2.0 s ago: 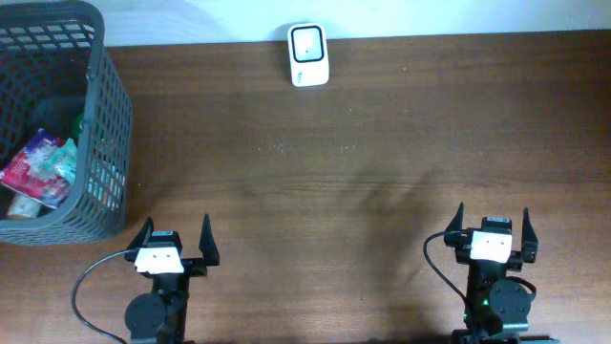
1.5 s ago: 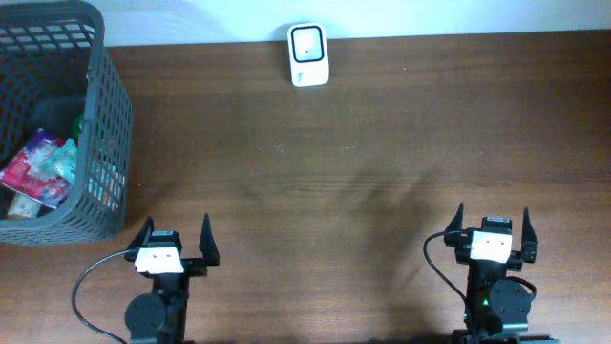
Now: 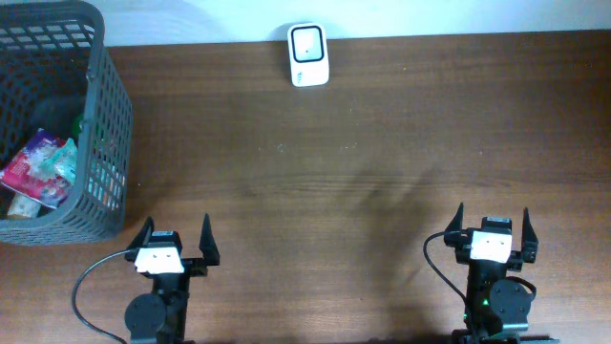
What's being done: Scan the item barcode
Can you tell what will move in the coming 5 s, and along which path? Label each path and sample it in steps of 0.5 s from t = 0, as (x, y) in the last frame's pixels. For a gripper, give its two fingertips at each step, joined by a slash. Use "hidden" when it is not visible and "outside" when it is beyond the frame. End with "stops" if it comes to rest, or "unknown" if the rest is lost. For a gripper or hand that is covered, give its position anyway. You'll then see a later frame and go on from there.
teal wipes packet: (62, 161) (62, 161) hidden (62, 161) (62, 161) (62, 161) hidden (62, 64) (113, 47) (224, 111) (288, 143)
robot's left gripper: (152, 220)/(203, 217) (115, 216)/(196, 242) (85, 17)/(169, 44) outside/(18, 43) (51, 155)/(81, 136) (69, 178)/(90, 164) (56, 132)/(56, 131) (13, 48)/(13, 48) (171, 20)/(172, 20) (280, 103)/(280, 104) (277, 136)/(286, 137)

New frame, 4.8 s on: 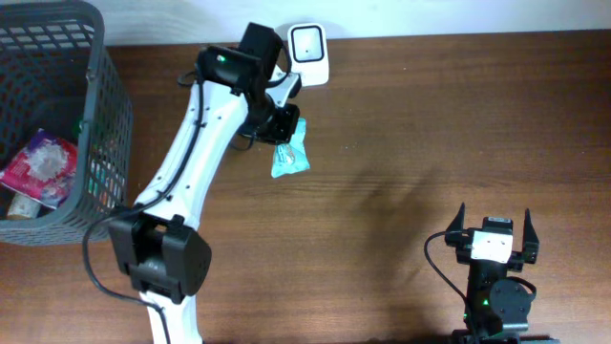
teal wipes packet: (290, 149) (285, 133) (284, 126) stops
red and purple pack: (40, 168) (40, 168) (40, 168) (40, 168) (39, 168) (37, 168) hidden (25, 65) (104, 41) (206, 63) (288, 127)
robot's left gripper: (285, 138)/(285, 139) (264, 136)/(288, 140) (75, 19)/(127, 6) outside/(31, 72) (51, 172)/(85, 168) (47, 181)/(85, 182) (67, 189)/(67, 189) (2, 101)/(2, 101) (14, 15)/(14, 15) (281, 90)/(281, 90) (314, 145)/(332, 145)

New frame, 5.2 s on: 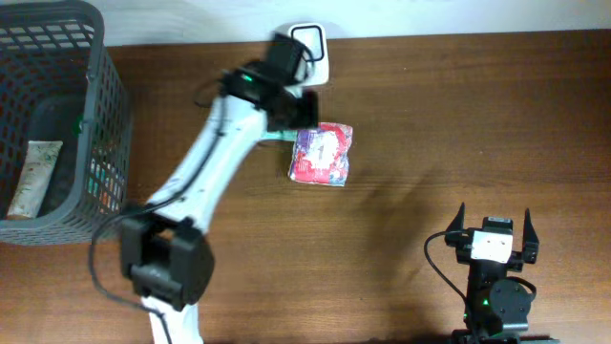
small teal tissue pack: (101, 180) (101, 180) (101, 180) (101, 180) (101, 180) hidden hidden hidden (274, 179) stops
robot's left gripper: (295, 125)/(318, 123) (103, 57)/(152, 28) outside/(13, 87) (55, 186)/(89, 156) (88, 203)/(111, 183) (69, 159)/(69, 159) (60, 61)/(60, 61) (257, 122)/(257, 122) (264, 133)/(295, 125) (156, 44)/(192, 29) (47, 51)/(91, 18)

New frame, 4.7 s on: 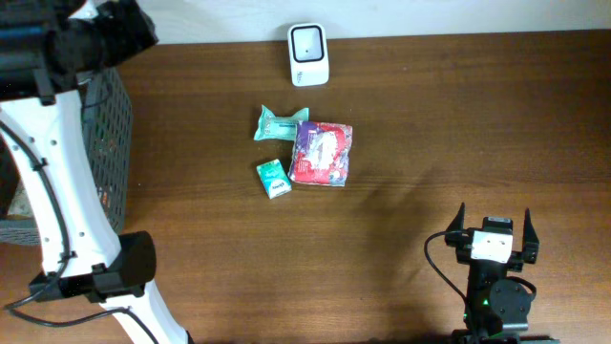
white tube with gold cap: (34, 179) (34, 179) (34, 179) hidden hidden hidden (21, 110) (88, 38) (241, 115) (243, 147) (246, 153)
robot's left gripper: (108, 50)/(153, 25) (19, 59)/(59, 25) outside/(27, 84) (20, 174)/(64, 166) (24, 182)/(64, 182) (45, 188)/(45, 188) (16, 105)/(16, 105) (55, 15)/(55, 15) (233, 106)/(233, 106) (237, 137)/(266, 131) (205, 65)/(248, 53)

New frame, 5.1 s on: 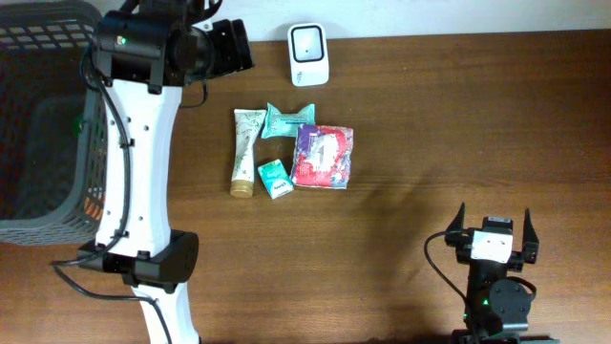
robot's left gripper: (203, 63)/(246, 51) (191, 59)/(234, 48) (127, 58)/(171, 38) (17, 24)/outside outside/(24, 34) (1, 107)/(42, 82) (7, 111)/(47, 86) (9, 109)/(49, 84) (8, 107)/(48, 82) (7, 105)/(47, 80) (5, 120)/(45, 95)

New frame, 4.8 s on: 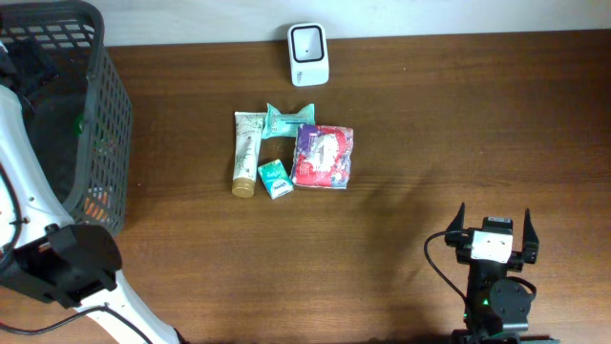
small orange tissue pack: (96, 204) (96, 204) (96, 204) (96, 208) hidden (15, 27) (214, 71) (270, 144) (271, 152) stops
robot's left gripper: (2, 97)/(42, 72) (3, 166)/(39, 139) (55, 195)/(92, 174) (92, 225)/(116, 214) (63, 175)/(65, 174) (16, 27)/(18, 24) (226, 89)/(229, 88) (255, 154)/(282, 148) (185, 34)/(238, 15) (30, 41)/(82, 0) (23, 36)/outside

